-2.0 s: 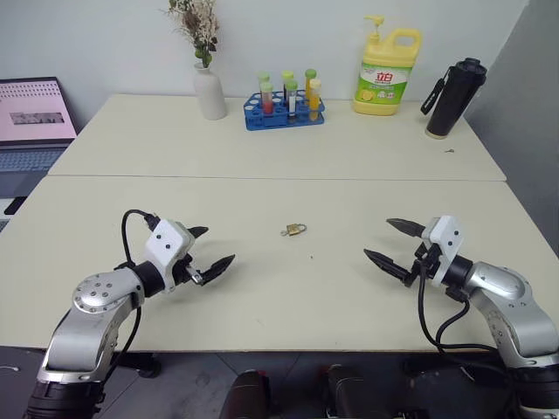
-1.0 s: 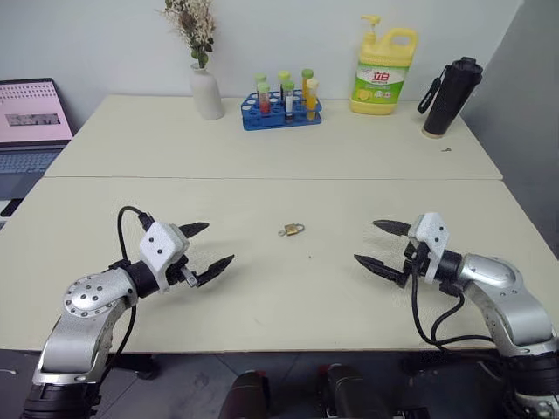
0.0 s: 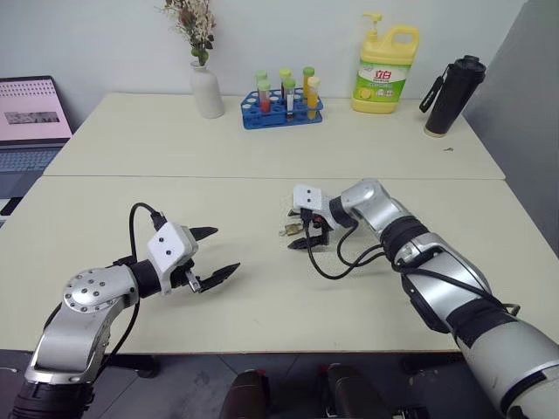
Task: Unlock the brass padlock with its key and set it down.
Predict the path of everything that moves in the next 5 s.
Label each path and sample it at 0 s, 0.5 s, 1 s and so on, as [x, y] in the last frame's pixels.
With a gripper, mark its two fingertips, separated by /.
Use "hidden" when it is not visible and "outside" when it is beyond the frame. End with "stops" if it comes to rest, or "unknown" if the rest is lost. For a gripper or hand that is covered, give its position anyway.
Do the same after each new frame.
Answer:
brass padlock: [295, 230] [292, 230] [314, 240] [342, 260] [342, 264] [342, 264] [341, 264] [344, 252] [348, 232] [348, 225] [344, 223]
small silver key: [284, 233] [280, 231] [302, 241] [329, 261] [329, 265] [329, 266] [328, 265] [330, 252] [335, 232] [335, 224] [330, 221]
left gripper: [218, 230]/[240, 263] [219, 230]/[241, 264] [235, 231]/[255, 267] [257, 239]/[273, 279] [272, 258]/[282, 302] [281, 260]/[288, 306] [281, 260]/[288, 306] [291, 244]/[300, 286] [306, 217]/[320, 252] [315, 209]/[327, 236] [322, 214]/[328, 226]
right gripper: [287, 215]/[287, 247] [288, 225]/[284, 235] [310, 235]/[308, 246] [340, 250]/[340, 269] [346, 244]/[343, 279] [340, 250]/[335, 281] [335, 256]/[334, 273] [338, 245]/[337, 259] [343, 224]/[342, 239] [343, 216]/[342, 232] [339, 214]/[338, 229]

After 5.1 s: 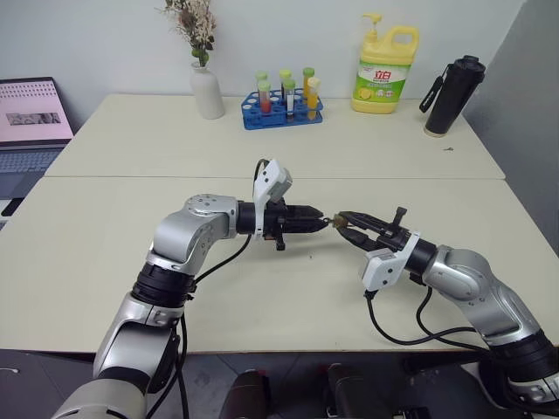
left gripper: [323, 215]/[328, 223] [330, 218]/[331, 222] [332, 217]/[331, 222] [327, 207]/[329, 217] [323, 203]/[328, 217] [321, 207]/[327, 222] [324, 214]/[327, 217] [324, 213]/[326, 216] [324, 216]/[324, 218] [325, 216]/[325, 219] [318, 204]/[324, 224]

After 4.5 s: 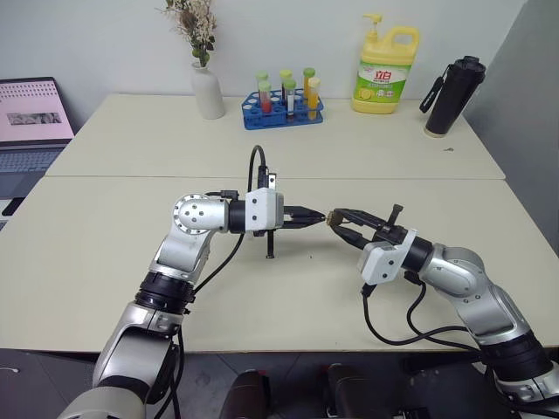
brass padlock: [338, 219] [339, 217] [340, 215] [339, 215] [339, 215] [341, 216] [337, 216] [335, 220] [334, 224] [333, 227] [328, 236]
left gripper: [325, 216]/[325, 219] [318, 204]/[324, 224] [314, 194]/[327, 227] [323, 196]/[341, 221] [337, 207]/[344, 218] [340, 212]/[344, 218] [334, 213]/[338, 220] [330, 216]/[335, 224] [330, 218]/[336, 227] [329, 219]/[335, 229] [325, 228]/[331, 238]
right gripper: [334, 209]/[331, 227] [335, 208]/[332, 225] [336, 206]/[334, 223] [335, 205]/[333, 223] [335, 205]/[333, 224] [342, 213]/[338, 235] [356, 234]/[351, 260] [343, 215]/[343, 218] [340, 222]/[340, 225] [340, 231]/[339, 235] [349, 245]/[346, 254]

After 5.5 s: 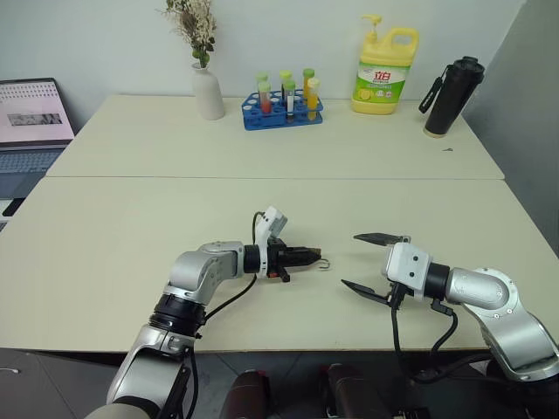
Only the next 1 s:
left gripper: [318, 251]/[321, 257] [321, 252]/[326, 258] [299, 215]/[314, 226]

